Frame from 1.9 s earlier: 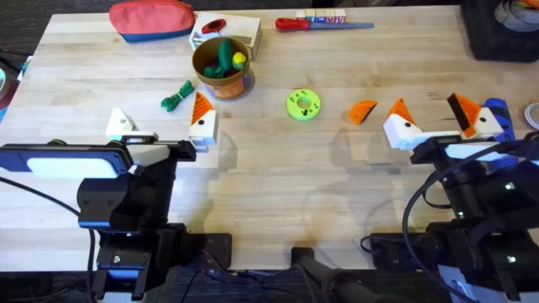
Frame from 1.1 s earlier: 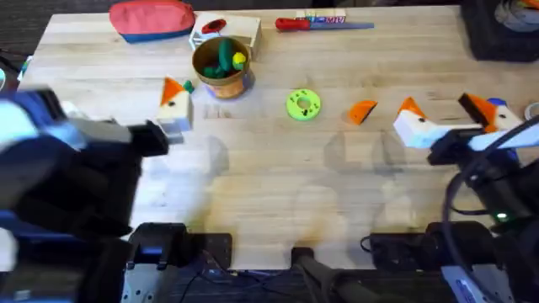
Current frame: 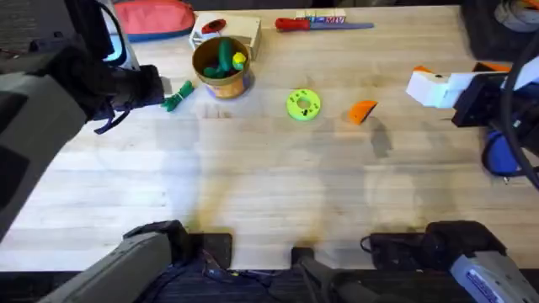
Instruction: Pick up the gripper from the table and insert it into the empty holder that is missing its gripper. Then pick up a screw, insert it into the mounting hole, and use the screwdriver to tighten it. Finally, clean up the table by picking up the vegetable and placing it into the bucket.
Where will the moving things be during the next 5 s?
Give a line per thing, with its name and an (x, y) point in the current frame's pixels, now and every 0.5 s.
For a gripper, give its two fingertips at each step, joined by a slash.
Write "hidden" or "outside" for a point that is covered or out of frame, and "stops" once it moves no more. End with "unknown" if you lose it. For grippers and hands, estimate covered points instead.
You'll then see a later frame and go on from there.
orange gripper finger piece: (362, 111) (362, 111) (362, 111) (362, 111) (362, 111) (362, 111) (362, 111) (362, 111) (362, 111) (362, 114) (339, 116)
left gripper: (118, 84)/(168, 83) (175, 63)/(269, 82) (209, 66)/(314, 91) (243, 54)/(326, 102) (231, 92)/(304, 138) (228, 113)/(297, 152) stops
right gripper: (418, 66)/(478, 63) (418, 66)/(478, 63) (418, 66)/(478, 63) (418, 66)/(478, 63) (418, 66)/(478, 63) (418, 66)/(478, 63) (418, 66)/(478, 63) (386, 102)/(431, 94) (355, 111)/(388, 102) (353, 114)/(371, 111) (337, 114)/(343, 119)

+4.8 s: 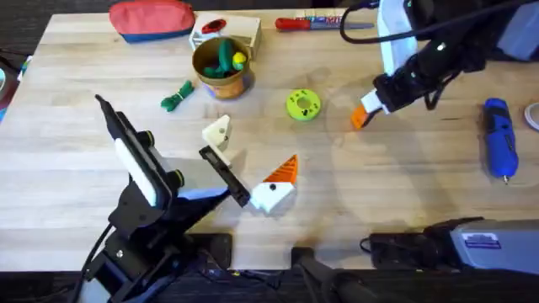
orange gripper finger piece: (362, 115) (303, 117) (255, 119) (247, 125) (242, 125) (239, 130) (243, 132) (249, 135) (253, 139) stops
left gripper: (228, 115)/(296, 154) (228, 115)/(296, 154) (228, 115)/(296, 154) (227, 115)/(295, 153) (224, 113)/(294, 151) (233, 116)/(297, 156) (256, 121)/(300, 161) (273, 128)/(304, 169) (278, 134)/(307, 176) stops
right gripper: (357, 116)/(364, 119) (307, 111)/(313, 119) (265, 109)/(271, 120) (258, 113)/(265, 125) (251, 112)/(258, 125) (241, 120)/(249, 133) (239, 124)/(248, 136) (238, 126)/(252, 138) (254, 108)/(277, 119) (285, 103)/(307, 104) (295, 117)/(310, 110)

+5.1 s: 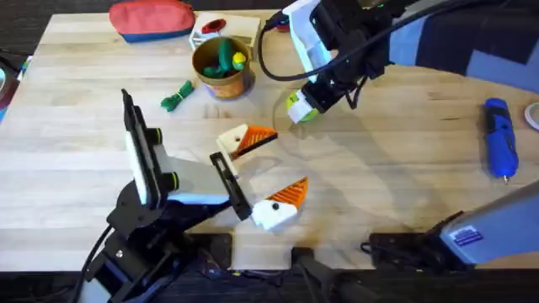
small black screw: hidden hidden hidden hidden (289, 85) (251, 105) (238, 129) (237, 136) (237, 136) (237, 137) hidden
right gripper: (296, 118)/(310, 110) (299, 116)/(309, 111) (302, 114)/(307, 111) (305, 99)/(309, 98) (287, 82)/(291, 82) (248, 102)/(253, 102) (235, 126)/(240, 125) (234, 132)/(239, 131) (234, 132)/(239, 131) (235, 135)/(240, 134) (227, 149)/(246, 134)

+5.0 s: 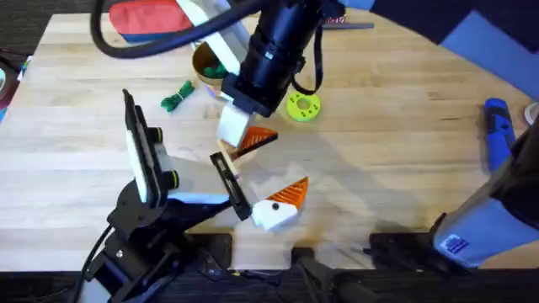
orange gripper finger piece: (253, 139) (255, 139) (261, 147) (269, 159) stops
small black screw: hidden hidden (243, 148) (250, 161) stops
blue electric screwdriver: (500, 139) (500, 139) (500, 139) (500, 139) (500, 139) (500, 139) (500, 139) (500, 139) (500, 139) (499, 138) (504, 115)
left gripper: (278, 134)/(307, 176) (278, 135)/(307, 176) (284, 143)/(302, 168) (291, 153)/(293, 155) stops
right gripper: (227, 149)/(246, 134) (280, 131)/(309, 97) (340, 147)/(374, 103) (382, 177)/(421, 140) (393, 136)/(436, 124) (449, 116)/(486, 117) (477, 123)/(514, 121) (476, 125)/(513, 123) (476, 124)/(513, 122) (479, 122)/(506, 120) (495, 96)/(518, 98)

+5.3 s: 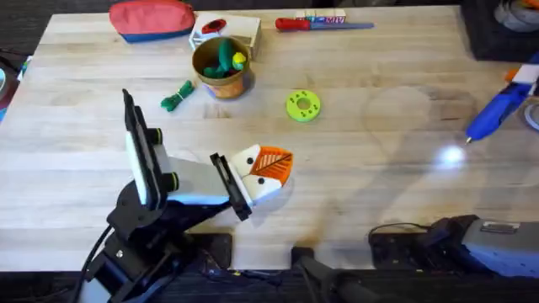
blue electric screwdriver: (508, 98) (509, 60) (424, 56) (332, 56) (271, 62) (247, 77) (237, 82) (237, 85) (239, 80) (260, 48) (318, 22)
right gripper: (507, 77)/(529, 83) (516, 34)/(537, 43) (426, 19)/(451, 12) (324, 20)/(353, 8) (248, 55)/(278, 25) (225, 86)/(253, 48) (216, 87)/(240, 46) (216, 89)/(239, 49) (217, 84)/(241, 44) (234, 48)/(265, 13) (293, 8)/(317, 5)

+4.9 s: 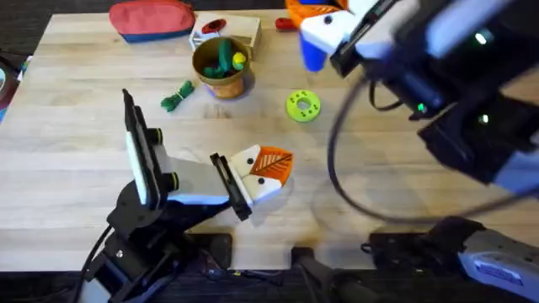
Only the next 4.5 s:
orange gripper finger piece: (269, 159) (269, 159) (269, 159) (233, 143) (197, 128) hidden hidden hidden hidden hidden
small black screw: (250, 161) (250, 161) (250, 161) (213, 144) (176, 128) hidden hidden hidden hidden hidden
blue electric screwdriver: (314, 17) (333, 41) (352, 66) stops
green toy vegetable bundle: (178, 96) (178, 96) (178, 96) (178, 96) (178, 96) (178, 96) (178, 96) (178, 96) (179, 96) (171, 85)
left gripper: (291, 153)/(293, 155) (291, 153)/(293, 155) (291, 153)/(293, 155) (257, 135)/(280, 147) (222, 117)/(266, 139) (183, 99)/(233, 114) (143, 81)/(195, 86) (150, 87)/(190, 98) (172, 93)/(187, 100) (167, 82)/(175, 88)
right gripper: (288, 0)/(313, 0) (313, 42)/(330, 25) (339, 84)/(347, 51) (332, 77)/(352, 48) (326, 70)/(357, 45) (322, 72)/(357, 46) (320, 76)/(356, 48) (319, 79)/(355, 51) stops

